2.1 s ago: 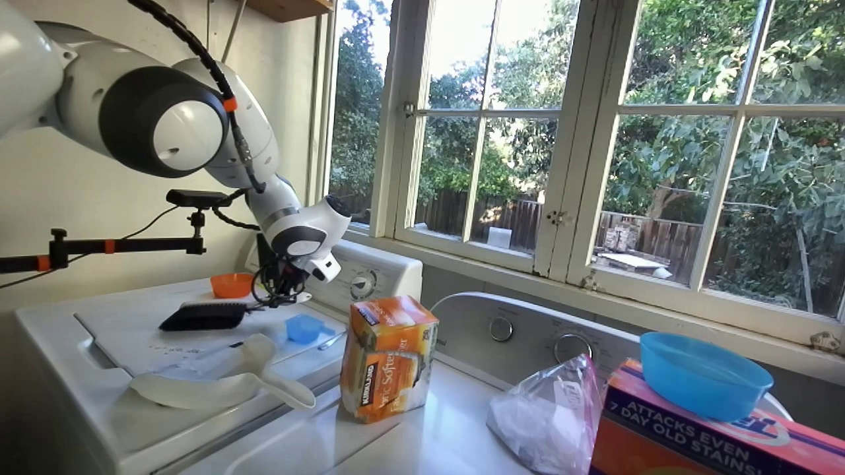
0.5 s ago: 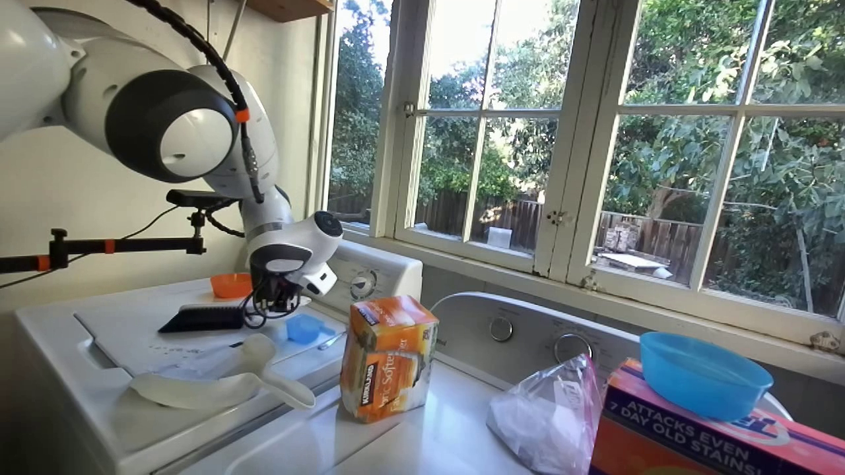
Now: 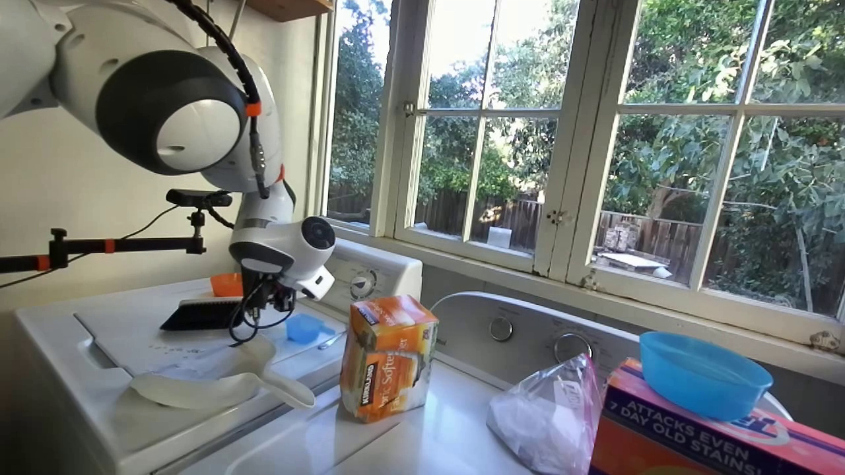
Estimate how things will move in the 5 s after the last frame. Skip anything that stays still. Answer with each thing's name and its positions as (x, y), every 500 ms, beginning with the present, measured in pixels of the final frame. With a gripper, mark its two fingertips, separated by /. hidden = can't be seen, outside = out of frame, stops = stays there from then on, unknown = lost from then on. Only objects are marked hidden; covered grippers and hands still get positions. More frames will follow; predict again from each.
black-bristled hand brush: (223, 311) (223, 309) (243, 308) (240, 311) (227, 313) (220, 314) (212, 316) (193, 324) (165, 338) (160, 342) (177, 331)
gripper: (274, 303)/(273, 293) (273, 300)/(273, 291) (293, 296)/(292, 287) (288, 309)/(288, 300) (274, 314)/(275, 305) (275, 308)/(275, 299) (264, 316)/(264, 307) (256, 316)/(256, 307) (233, 325)/(232, 316) (229, 324)/(225, 315) (244, 309)/(240, 300)

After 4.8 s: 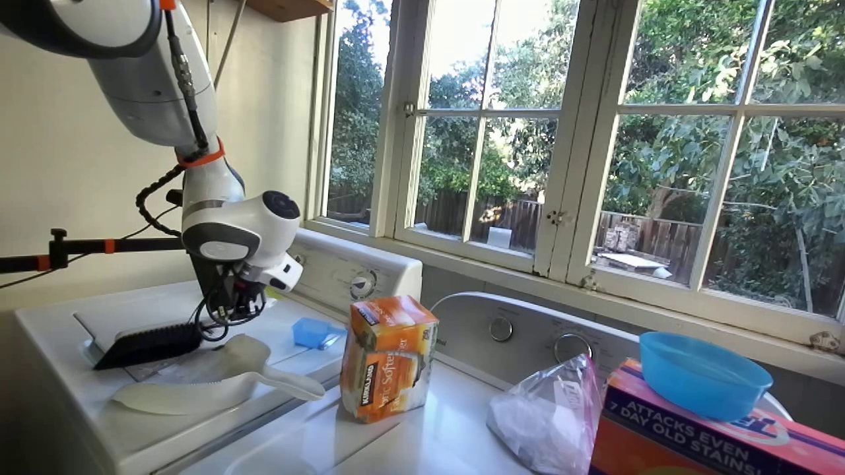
black-bristled hand brush: (166, 339) (191, 321) (185, 326) (173, 334) (162, 341) (152, 349) (151, 350) (149, 351) (141, 354) (141, 345) (147, 342)
gripper: (236, 318)/(232, 309) (254, 301)/(250, 292) (243, 309)/(240, 300) (233, 318)/(230, 308) (222, 320)/(217, 311) (209, 323)/(202, 316) (206, 325)/(198, 318) (210, 319)/(202, 313) (209, 323)/(202, 316) (212, 320)/(204, 313) (227, 297)/(221, 290)

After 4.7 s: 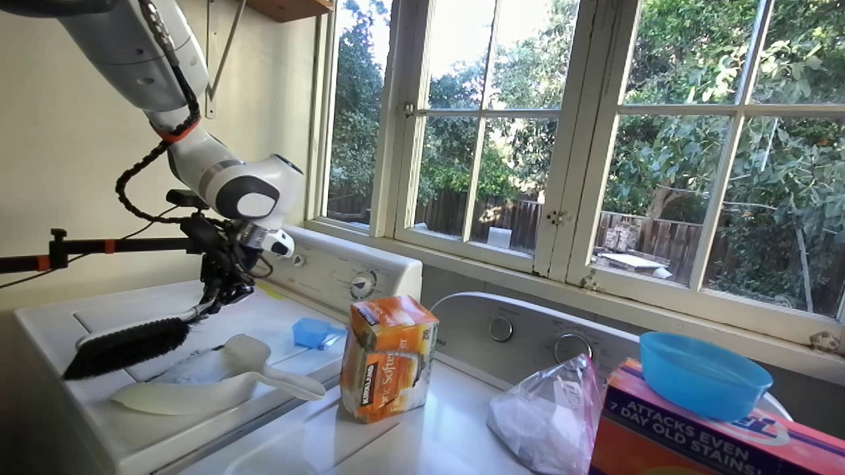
black-bristled hand brush: (143, 340) (149, 343) (156, 345) (162, 347) (158, 347) (154, 347) (167, 341) (192, 322) (214, 308) (236, 298) (247, 297)
gripper: (215, 312)/(208, 305) (231, 297)/(225, 289) (227, 311)/(222, 303) (231, 326)/(227, 318) (228, 329)/(223, 322) (224, 332)/(217, 326) (230, 324)/(222, 318) (253, 300)/(248, 293) (267, 294)/(265, 287) (283, 296)/(284, 287) (290, 299)/(293, 290)

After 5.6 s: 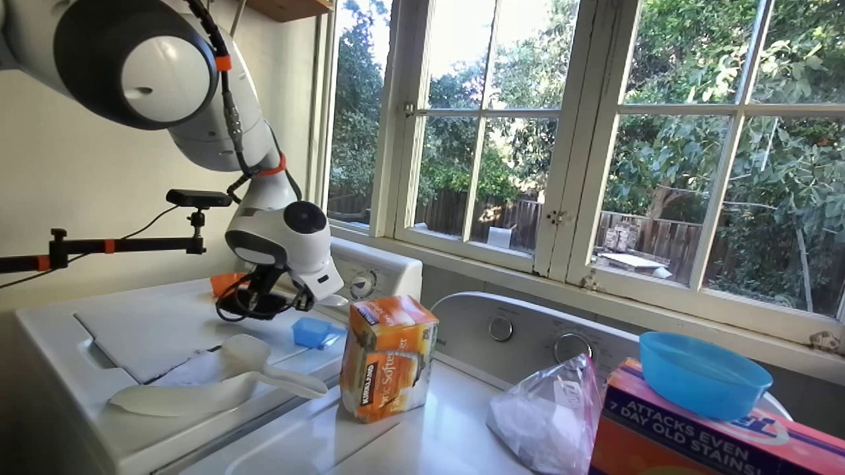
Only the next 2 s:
gripper: (309, 304)/(311, 295) (312, 303)/(315, 294) (306, 302)/(310, 284) (294, 304)/(299, 276) (242, 284)/(244, 260)

